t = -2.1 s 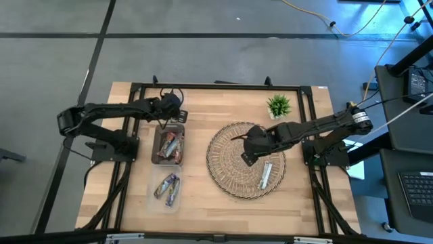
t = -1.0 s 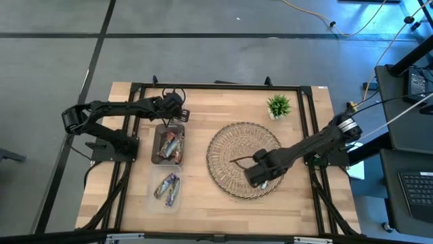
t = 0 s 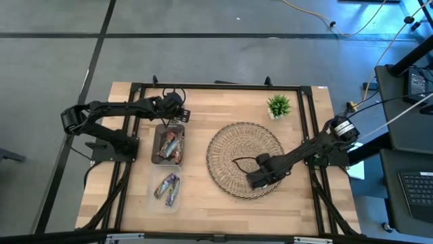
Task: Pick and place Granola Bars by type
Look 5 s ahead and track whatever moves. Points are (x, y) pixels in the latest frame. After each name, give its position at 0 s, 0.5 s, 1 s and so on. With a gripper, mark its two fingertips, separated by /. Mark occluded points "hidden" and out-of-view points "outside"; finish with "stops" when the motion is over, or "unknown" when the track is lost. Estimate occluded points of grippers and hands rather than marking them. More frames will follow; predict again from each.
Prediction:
silver granola bar: (265, 176) (264, 176) (263, 177) (261, 176) (250, 166) (233, 150) (224, 148) (221, 148) (218, 147) (215, 144) (211, 142)
robot's left gripper: (178, 111)/(183, 113) (178, 111)/(183, 113) (178, 111)/(183, 113) (186, 103)/(191, 106) (197, 109)/(200, 114) (205, 125)/(205, 132) (209, 139)/(207, 147) (212, 139)/(211, 147) stops
robot's right gripper: (261, 178)/(272, 175) (257, 180)/(268, 177) (260, 179)/(266, 177) (260, 175)/(264, 174) (255, 174)/(258, 172) (234, 156)/(236, 154) (220, 148)/(221, 143) (218, 154)/(218, 149) (218, 151)/(218, 147) (212, 149)/(213, 145) (209, 148)/(210, 144)

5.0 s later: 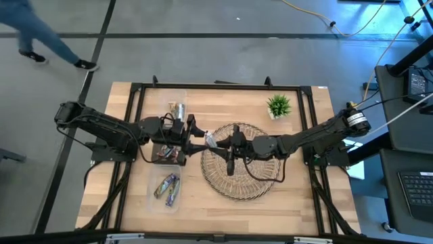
silver granola bar: (211, 142) (211, 140) (200, 132) (188, 124) (177, 115) (179, 114) stops
robot's left gripper: (212, 137)/(210, 147) (212, 136)/(211, 142) (212, 135)/(211, 140) (182, 101)/(185, 103) (173, 102)/(177, 103) (175, 107)/(178, 108) (175, 106)/(182, 109) (177, 112)/(181, 119) (171, 124)/(173, 132) (171, 129)/(171, 137) (171, 129)/(171, 137)
robot's right gripper: (209, 148)/(210, 144) (209, 147)/(210, 143) (211, 153)/(213, 144) (229, 148)/(234, 138) (228, 148)/(233, 138) (228, 148)/(233, 138) (229, 150)/(233, 140) (242, 150)/(243, 141) (259, 151)/(257, 141) (267, 153)/(263, 143) (267, 151)/(264, 140)

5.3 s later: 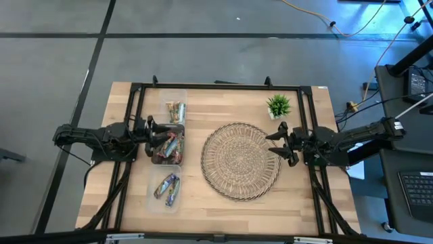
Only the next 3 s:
robot's right gripper: (269, 149)/(266, 138) (275, 144)/(272, 134) (279, 145)/(276, 134) (277, 148)/(274, 137) stops

